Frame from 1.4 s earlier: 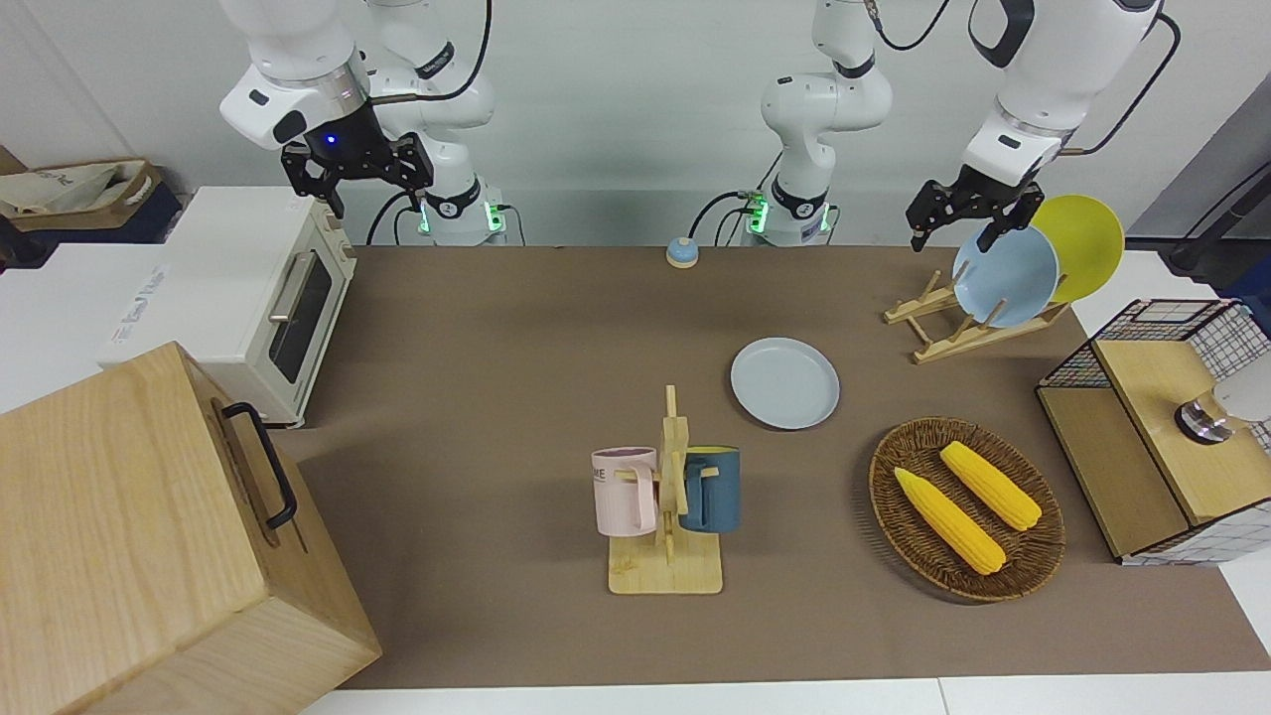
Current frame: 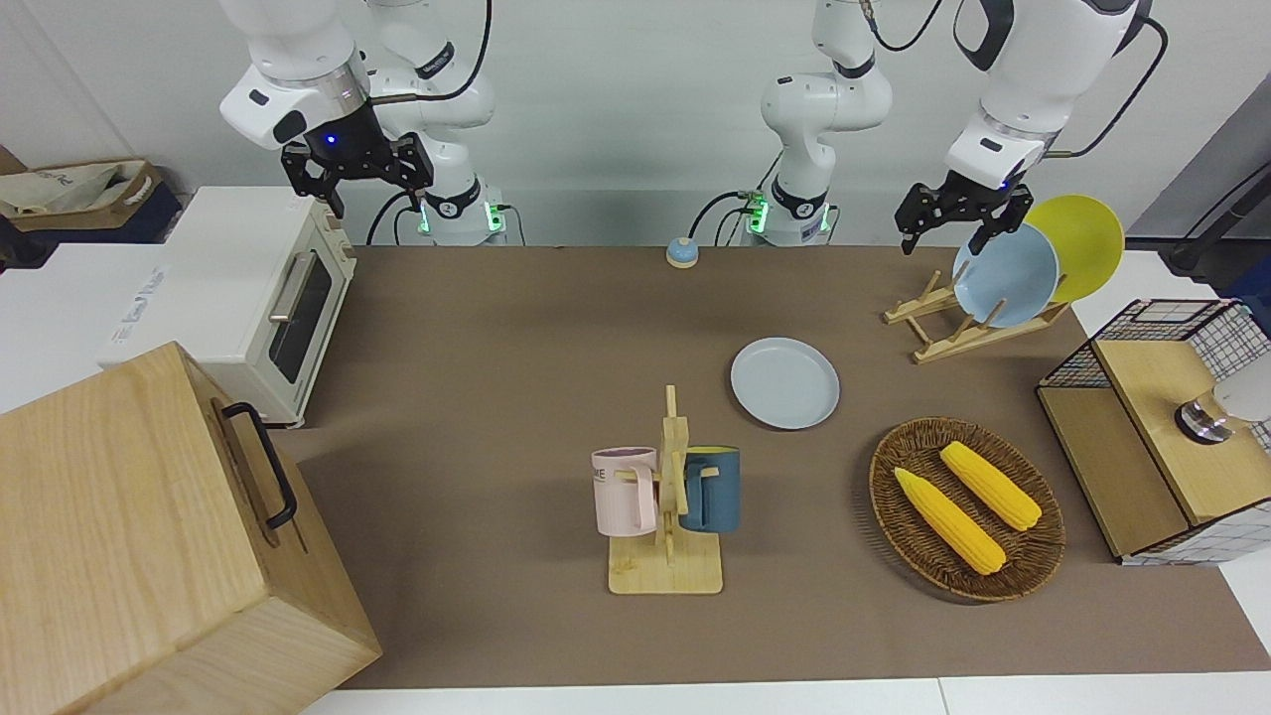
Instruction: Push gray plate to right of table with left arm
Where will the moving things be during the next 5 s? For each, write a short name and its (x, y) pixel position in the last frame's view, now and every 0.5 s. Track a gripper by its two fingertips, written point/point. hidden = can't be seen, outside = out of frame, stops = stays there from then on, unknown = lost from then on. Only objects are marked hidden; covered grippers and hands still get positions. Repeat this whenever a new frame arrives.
robot's left gripper: (905, 253)/(967, 252) (886, 279)/(946, 279) (861, 311)/(918, 311) (843, 331)/(897, 332) (827, 354)/(879, 354) (806, 370)/(856, 370) (807, 376)/(855, 376) (806, 381)/(852, 381) (815, 385)/(840, 384) (827, 385)/(831, 385) (823, 384)/(824, 384)

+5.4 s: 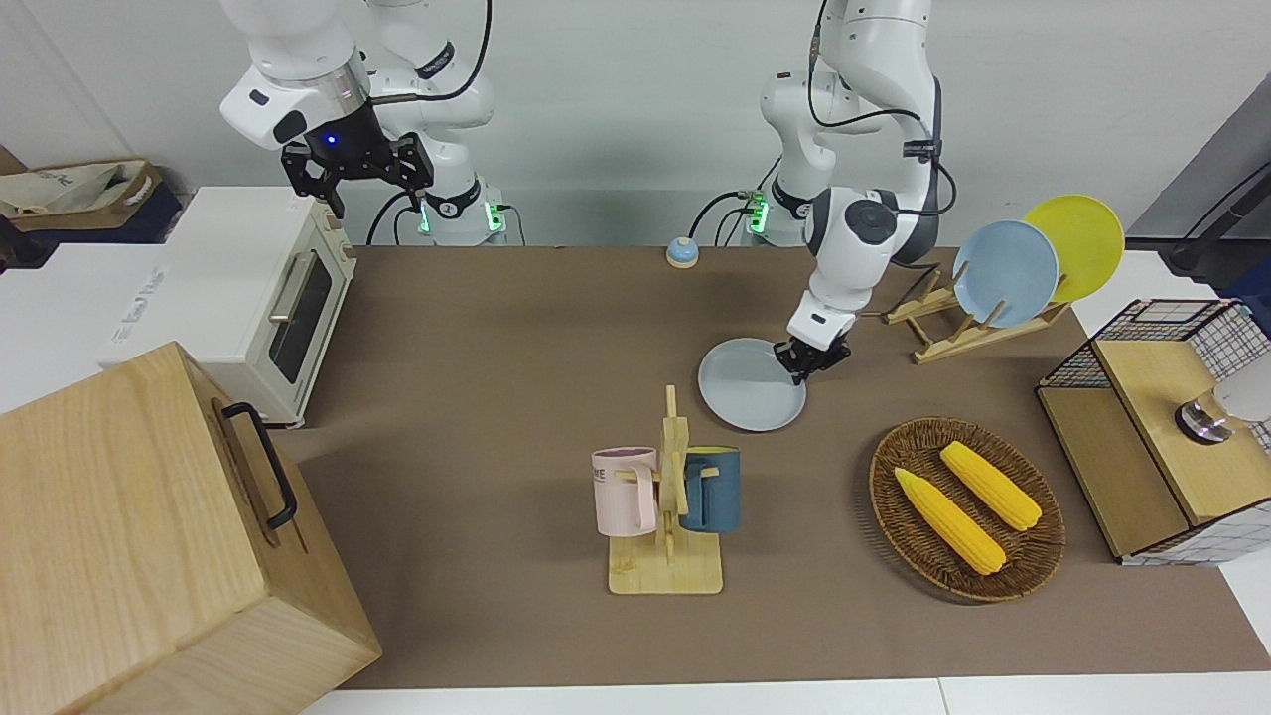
gray plate: (753, 383) (700, 379) (665, 375) (637, 370) (584, 364) (546, 363) (534, 363) (527, 362) stops
robot's left gripper: (786, 382)/(787, 382) (743, 378)/(743, 378) (701, 370)/(701, 370) (657, 361)/(657, 360) (617, 357)/(617, 357) (588, 358)/(588, 358) (568, 357)/(569, 357) (552, 358)/(573, 355) (544, 357)/(590, 349) (565, 356)/(612, 349) (627, 343)/(678, 337)

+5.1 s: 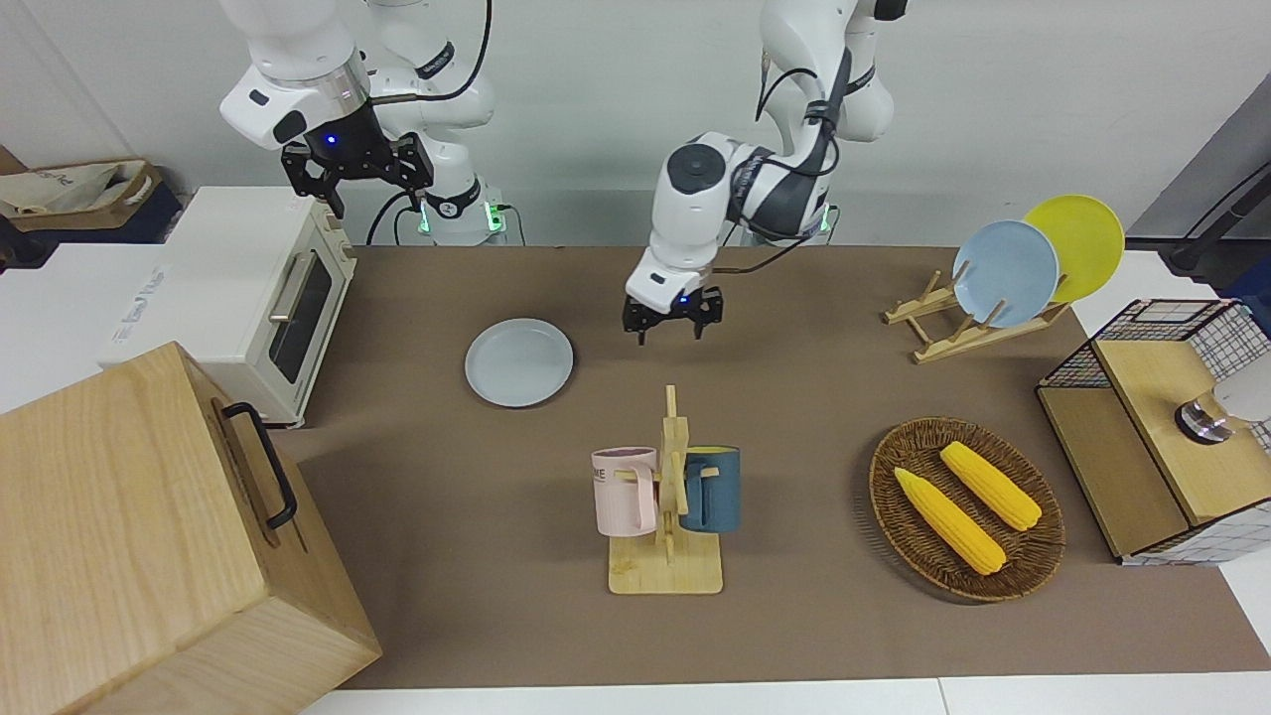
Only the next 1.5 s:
robot's left gripper: (642, 343)/(694, 337) (742, 317)/(798, 314) (840, 294)/(898, 295) (907, 278)/(968, 279)

